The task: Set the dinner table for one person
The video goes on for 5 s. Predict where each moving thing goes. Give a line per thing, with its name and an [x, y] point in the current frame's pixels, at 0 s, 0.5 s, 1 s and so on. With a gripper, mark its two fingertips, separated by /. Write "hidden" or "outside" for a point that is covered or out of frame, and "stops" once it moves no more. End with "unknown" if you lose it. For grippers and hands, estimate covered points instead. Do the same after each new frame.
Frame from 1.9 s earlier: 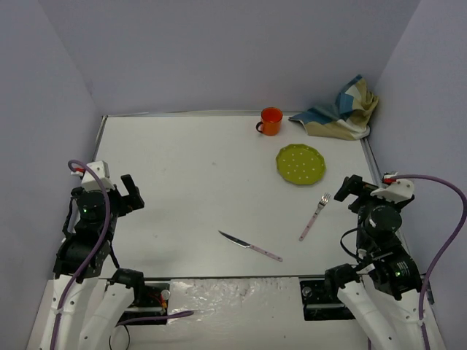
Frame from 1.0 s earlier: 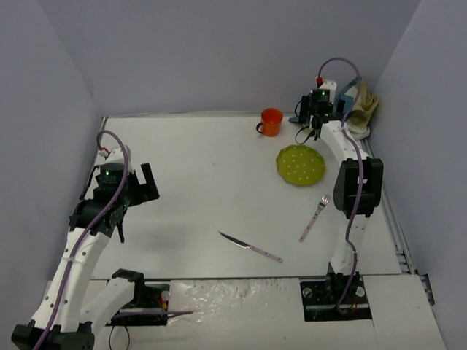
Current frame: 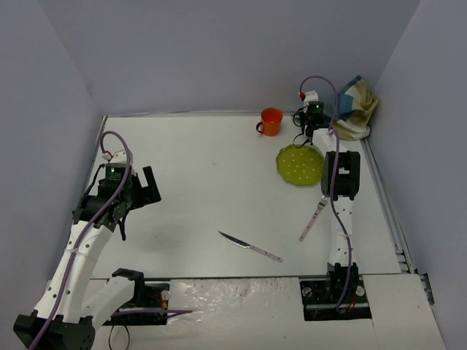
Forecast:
blue, tan and white placemat: [343, 114] [322, 101] [269, 103] [184, 127] [159, 151] [172, 162] [164, 135] [181, 143] [209, 174] [210, 179] [211, 179]
robot's left gripper: [130, 201]/[156, 193] [131, 203]/[158, 195] [130, 196]/[157, 188] [120, 200]/[148, 190] [109, 206]/[137, 194] [102, 201]/[131, 188] [105, 200]/[134, 187] [105, 200]/[134, 187] [116, 196]/[144, 186] [148, 187]/[172, 178] [165, 180]/[185, 172]
robot's right gripper: [309, 123]/[315, 122] [325, 101]/[325, 101] [285, 42]/[285, 42] [167, 76]/[167, 76] [147, 117]/[147, 117] [160, 124]/[160, 124] [152, 73]/[152, 73] [180, 143]/[180, 143] [207, 209]/[211, 195] [221, 175]/[243, 157] [250, 188]/[276, 182]

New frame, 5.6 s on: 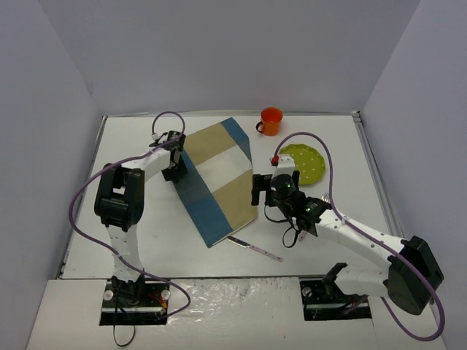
blue, tan and white placemat: [212, 179] [212, 180] [209, 173] [198, 174] [184, 188] [184, 188] [180, 189] [181, 188] [190, 184] [179, 195] [178, 195]
robot's left gripper: [175, 179]/[181, 177] [179, 176]/[179, 176] [172, 179]/[172, 179] [156, 169]/[156, 169] [146, 179]/[146, 179] [146, 180]/[146, 180] [140, 181]/[145, 179] [143, 183]/[151, 179] [140, 191]/[147, 188] [145, 201]/[151, 198] [171, 199]/[183, 196]
robot's right gripper: [253, 191]/[278, 188] [241, 202]/[263, 201] [242, 187]/[242, 187] [210, 186]/[218, 181] [234, 184]/[253, 179] [217, 194]/[230, 191] [215, 190]/[220, 190] [217, 187]/[217, 187] [219, 172]/[219, 172] [198, 189]/[198, 189] [211, 176]/[232, 169]

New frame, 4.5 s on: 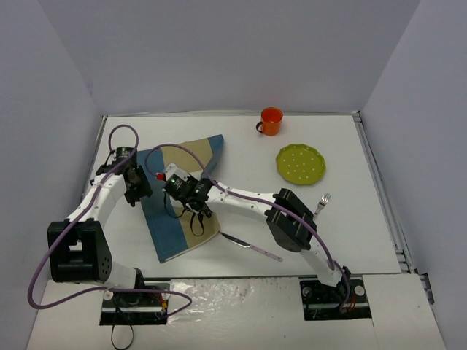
blue, tan and white placemat: [180, 195] [178, 195] [177, 195] [177, 195] [175, 188] [173, 183] [173, 184] [174, 185] [176, 186] [180, 186] [185, 185]
robot's left gripper: [142, 199]/[148, 196] [163, 201]/[172, 198] [210, 189]/[223, 190] [213, 204]/[220, 206] [207, 194]/[207, 194] [193, 171]/[193, 171] [193, 173]/[193, 173] [193, 169]/[193, 169] [194, 172]/[194, 172] [192, 174]/[192, 174] [177, 176]/[190, 174]
robot's right gripper: [202, 189]/[202, 189] [203, 179]/[220, 172] [256, 162]/[281, 161] [278, 174]/[303, 178] [262, 177]/[284, 180] [220, 185]/[237, 184] [197, 197]/[210, 194] [190, 199]/[200, 195] [188, 201]/[194, 197] [197, 200]/[197, 199] [210, 199]/[210, 199]

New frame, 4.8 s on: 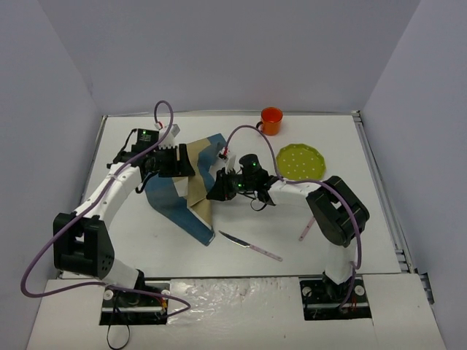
robot's left gripper: [183, 174]/[194, 173] [166, 181]/[175, 179] [164, 180]/[170, 179] [153, 179]/[159, 177] [147, 172]/[160, 169] [149, 181]/[164, 178] [146, 187]/[159, 184] [148, 191]/[159, 187] [143, 181]/[162, 172] [143, 180]/[166, 172] [142, 186]/[166, 180]
robot's right gripper: [206, 197]/[207, 196] [213, 198]/[215, 198] [237, 198]/[238, 198] [255, 199]/[257, 199] [252, 197]/[271, 194] [244, 189]/[258, 185] [237, 196]/[247, 192] [246, 187]/[254, 185] [254, 158]/[274, 156] [320, 160]/[338, 170] [320, 174]/[330, 181]

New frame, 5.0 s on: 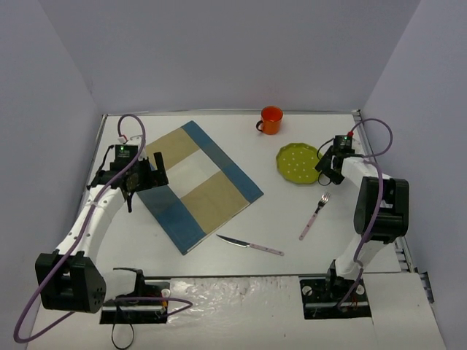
green polka-dot plate: [301, 165] [301, 165] [300, 164] [297, 163] [287, 162] [277, 162] [269, 163] stops
robot's left gripper: [142, 186]/[166, 181] [143, 191]/[168, 187] [143, 191]/[167, 187] [142, 191]/[166, 186] [142, 191]/[166, 186] [151, 188]/[174, 182] [204, 173]/[225, 166] [230, 176]/[248, 168] [241, 172]/[251, 167] [245, 173]/[251, 170] [246, 173]/[247, 172]
robot's right gripper: [320, 173]/[330, 179] [319, 172]/[326, 176] [320, 172]/[321, 173] [318, 169]/[319, 169] [308, 164]/[309, 164] [296, 160]/[297, 161] [292, 160]/[292, 161] stops

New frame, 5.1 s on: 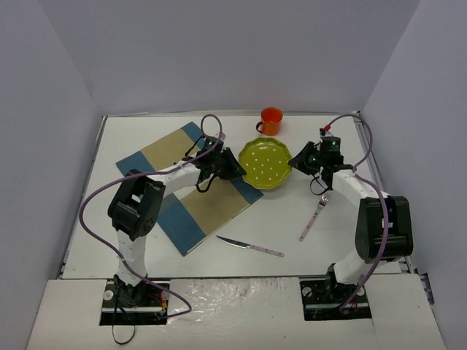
green polka-dot plate: [265, 163] [256, 167] [247, 164] [211, 166] [190, 170] [190, 175] stops
robot's left gripper: [246, 173]/[246, 173] [236, 173]/[236, 172] [230, 172]/[230, 172] [192, 167]/[192, 166] [171, 187]/[171, 186] [174, 189]/[174, 188] [176, 191]/[176, 190] [158, 184]/[173, 168] [127, 193]/[151, 181] [129, 204]/[152, 193] [130, 208]/[154, 197]
robot's right gripper: [289, 163]/[289, 163] [282, 162]/[283, 163] [278, 159]/[288, 163] [284, 141]/[302, 146] [283, 153]/[302, 157] [283, 155]/[302, 159] [282, 157]/[301, 161] [273, 142]/[295, 145] [259, 122]/[277, 126] [256, 123]/[268, 126] [260, 125]/[266, 126]

